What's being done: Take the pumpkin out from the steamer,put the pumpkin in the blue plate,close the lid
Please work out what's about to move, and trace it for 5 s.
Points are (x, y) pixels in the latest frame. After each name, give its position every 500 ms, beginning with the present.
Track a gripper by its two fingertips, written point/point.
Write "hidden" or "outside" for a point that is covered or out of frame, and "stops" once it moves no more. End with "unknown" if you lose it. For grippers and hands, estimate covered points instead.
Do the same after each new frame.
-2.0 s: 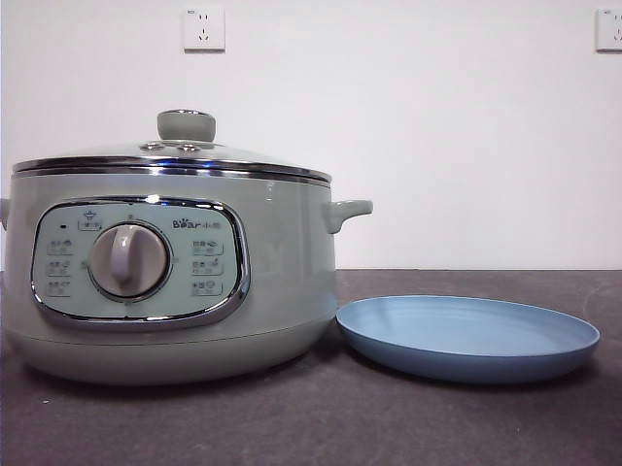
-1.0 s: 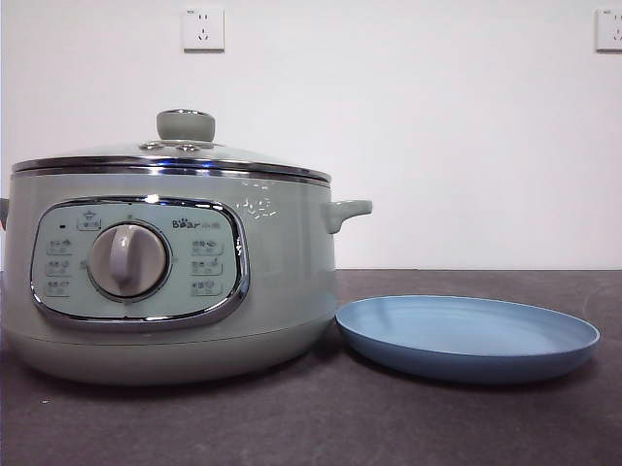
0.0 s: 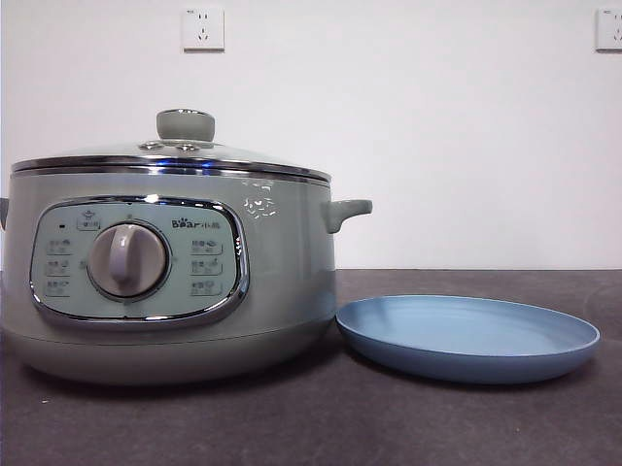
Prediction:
glass lid with gray knob: (174, 151) (174, 151) (174, 151) (174, 151) (174, 151) (162, 129) (97, 0) hidden hidden hidden hidden
left gripper: outside outside (141, 81)/(208, 48) (165, 136)/(225, 122) (169, 135)/(213, 132) (157, 101)/(202, 99) outside outside outside outside outside
right gripper: outside outside outside outside outside outside (412, 0)/(470, 9) (262, 3)/(342, 57) (137, 167)/(231, 173) (121, 253)/(214, 258) (226, 41)/(318, 52)

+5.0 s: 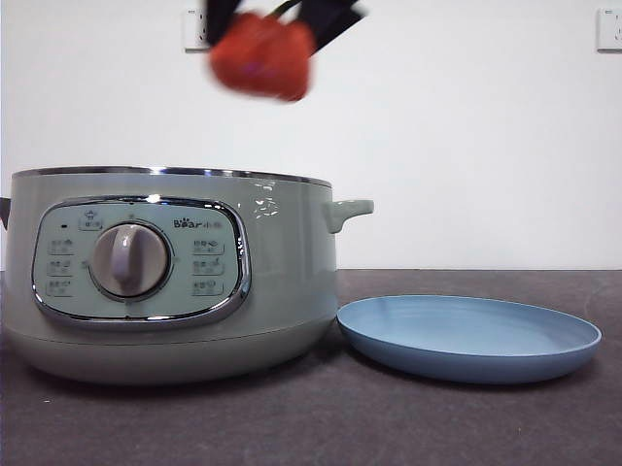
glass lid with gray knob: hidden hidden hidden hidden hidden (171, 127) (175, 148) (169, 150) stops
orange pumpkin: (262, 54) (480, 84) (499, 211) (491, 283) (488, 314) stops
left gripper: outside outside outside outside outside (167, 101)/(209, 95) (170, 133)/(215, 128) (165, 134)/(211, 131) (161, 136)/(217, 126) (120, 43)/(196, 17) outside
right gripper: (214, 43)/(305, 54) (426, 76)/(522, 70) (442, 204)/(540, 198) (433, 267)/(530, 261) (465, 193)/(542, 201) (563, 11)/(590, 32) (570, 0)/(595, 18) (570, 0)/(595, 17) (570, 0)/(595, 17) (569, 0)/(594, 17) (564, 4)/(594, 11)

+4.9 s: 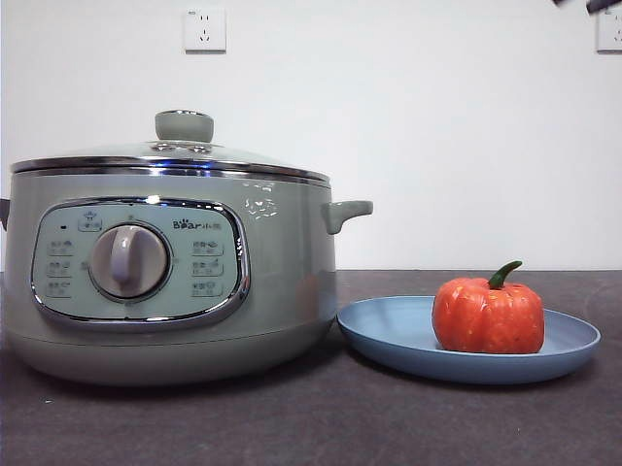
right gripper: (557, 2)/(590, 9) (613, 22)/(620, 27) (612, 30)/(620, 35) (613, 31)/(620, 35) (614, 33)/(620, 38) (614, 34)/(620, 39) (615, 36)/(620, 41) (615, 37)/(620, 42) outside outside outside

